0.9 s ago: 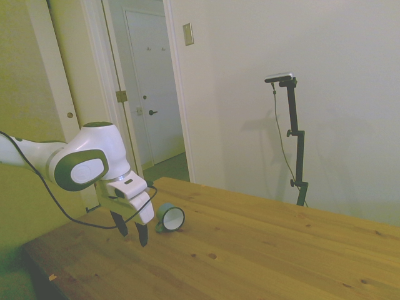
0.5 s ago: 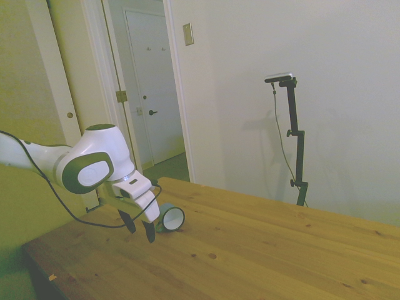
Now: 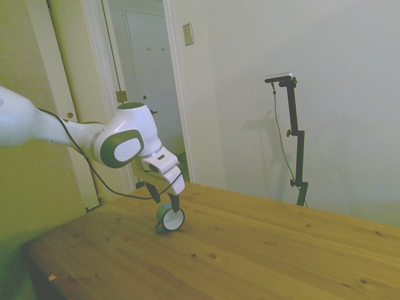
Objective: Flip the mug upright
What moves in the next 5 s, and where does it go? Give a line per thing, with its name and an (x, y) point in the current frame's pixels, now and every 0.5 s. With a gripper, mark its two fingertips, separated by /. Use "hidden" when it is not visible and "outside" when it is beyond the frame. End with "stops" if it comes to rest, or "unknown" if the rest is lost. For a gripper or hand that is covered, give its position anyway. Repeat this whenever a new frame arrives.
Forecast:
teal enamel mug: (170, 218) (170, 218) (170, 218) (170, 218) (170, 218) (169, 218) (169, 218) (171, 217) (171, 213) (172, 211) (182, 213)
gripper: (178, 210)/(162, 201) (180, 211)/(166, 198) (182, 220)/(167, 206) (175, 219)/(161, 204) (173, 216)/(159, 201) (171, 217)/(157, 201) (170, 217)/(157, 203) (168, 215)/(161, 206) (166, 209)/(165, 208) (164, 199)/(164, 199) (177, 204)/(177, 204)

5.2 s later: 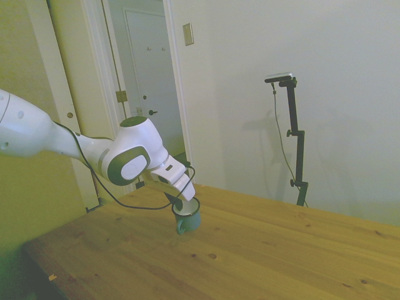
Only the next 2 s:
teal enamel mug: (187, 214) (201, 225) (206, 231) stops
gripper: (182, 209)/(182, 209) (196, 221)/(196, 221) (201, 225)/(201, 225) (197, 225)/(197, 225) (199, 222)/(194, 219)

